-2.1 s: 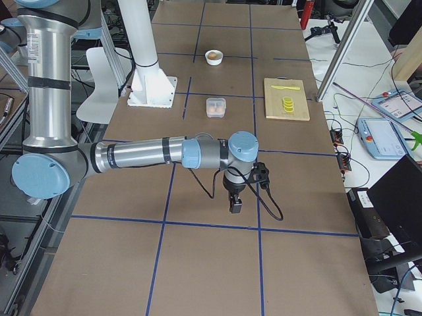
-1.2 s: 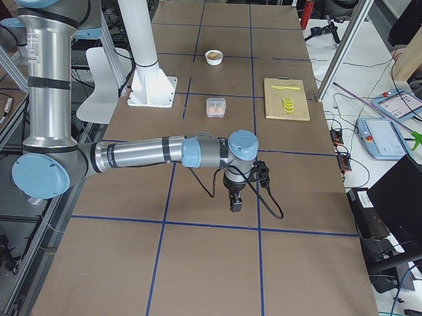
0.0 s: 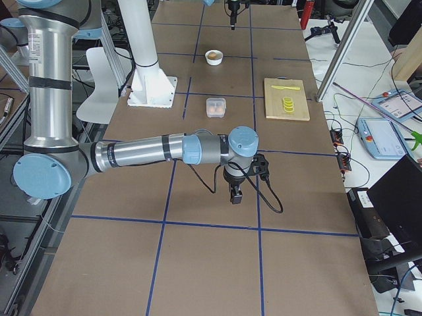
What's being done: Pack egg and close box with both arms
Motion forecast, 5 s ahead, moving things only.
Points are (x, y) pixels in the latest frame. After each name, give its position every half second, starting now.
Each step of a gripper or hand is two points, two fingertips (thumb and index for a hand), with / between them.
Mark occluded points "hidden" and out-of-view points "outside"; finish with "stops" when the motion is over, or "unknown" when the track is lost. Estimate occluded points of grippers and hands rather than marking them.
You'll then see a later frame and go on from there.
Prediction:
robot's left gripper: (233, 25)/(231, 32) (223, 43)/(223, 52) (219, 48)/(218, 57) (217, 50)/(217, 59) (216, 50)/(215, 60) (213, 52)/(212, 61) (213, 52)/(212, 61) (213, 53)/(212, 62) stops

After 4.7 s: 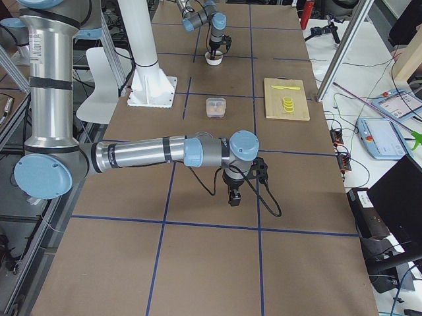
brown egg: (214, 57) (215, 54) (217, 52) (217, 62) (215, 74) (212, 86) (211, 94) (211, 97) (210, 100) stops
robot's left gripper: (211, 56)/(210, 61) (211, 54)/(210, 60) (213, 50)/(213, 55) (214, 62)/(213, 67) (213, 78)/(209, 81) (212, 90)/(207, 92) (211, 96)/(206, 98) (211, 100)/(205, 102) (212, 100)/(206, 102) stops

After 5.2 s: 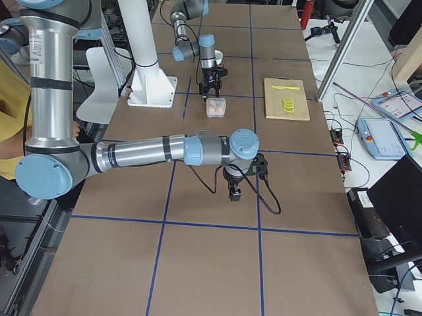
human hand on the left: outside outside outside outside outside outside (99, 111)/(95, 115) (99, 110)/(95, 114) (98, 107)/(95, 111) (97, 104)/(95, 109) (95, 101)/(93, 105)
human hand on the right: outside outside outside outside outside outside (85, 87)/(84, 92) (95, 90)/(94, 96) stops
robot's left gripper: (216, 98)/(206, 102) (223, 88)/(213, 92) (238, 64)/(230, 70) (252, 41)/(246, 49) (262, 20)/(254, 29) (263, 18)/(255, 26) (263, 18)/(255, 26) (263, 14)/(256, 22) (263, 7)/(256, 15) outside/(254, 2) outside/(247, 1)
robot's right gripper: (227, 175)/(231, 196) (227, 169)/(231, 190) (231, 150)/(233, 169) (230, 129)/(229, 146) (224, 116)/(222, 131) (216, 106)/(214, 120) (218, 91)/(215, 104) (227, 97)/(224, 111) (233, 125)/(232, 139) (242, 157)/(243, 175) (242, 190)/(246, 213)

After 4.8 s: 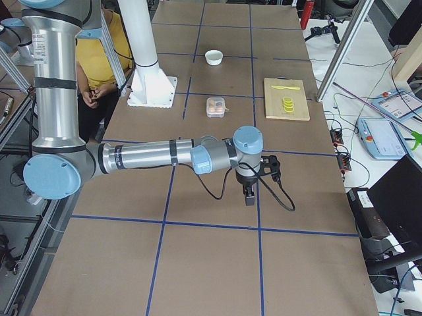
human hand on the left: (96, 103)/(94, 107) (94, 97)/(92, 102) (92, 91)/(90, 97) (93, 101)/(91, 106) (95, 110)/(92, 115) (98, 119)/(95, 125) (103, 127)/(100, 133) (101, 126)/(98, 131) stops
human hand on the right: (94, 92)/(92, 97) (94, 89)/(92, 94) (95, 87)/(93, 90) (98, 87)/(97, 91) (102, 88)/(101, 92) (106, 83)/(106, 88) (108, 74)/(110, 79) (110, 86)/(112, 91) (112, 94)/(114, 99) stops
robot's left gripper: outside/(248, 2) outside outside outside outside/(235, 0) stops
robot's right gripper: (244, 182)/(248, 203) (236, 194)/(240, 217) (235, 195)/(238, 218) (235, 195)/(238, 219) (234, 194)/(237, 218) (235, 194)/(237, 218) (234, 194)/(236, 218) (234, 196)/(236, 220) (233, 200)/(236, 224) stops

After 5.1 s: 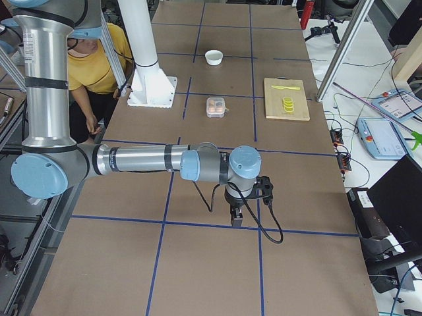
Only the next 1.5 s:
human hand on the right: (115, 94)/(115, 99) (114, 94)/(115, 99) (103, 80)/(102, 81) (87, 58)/(83, 53)

